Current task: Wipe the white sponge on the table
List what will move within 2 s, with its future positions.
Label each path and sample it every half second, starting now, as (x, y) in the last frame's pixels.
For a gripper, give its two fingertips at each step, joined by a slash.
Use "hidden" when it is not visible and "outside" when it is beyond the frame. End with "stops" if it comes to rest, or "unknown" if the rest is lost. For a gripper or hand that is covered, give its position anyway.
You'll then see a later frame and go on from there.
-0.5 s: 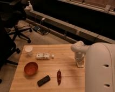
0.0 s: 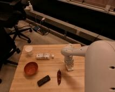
white sponge: (70, 68) (62, 65) (59, 61) (60, 57) (60, 55)
robot's right gripper: (68, 69)/(70, 67) (61, 66)/(64, 64) (59, 61)/(61, 60) (59, 57)/(62, 56) (61, 54)/(64, 53)

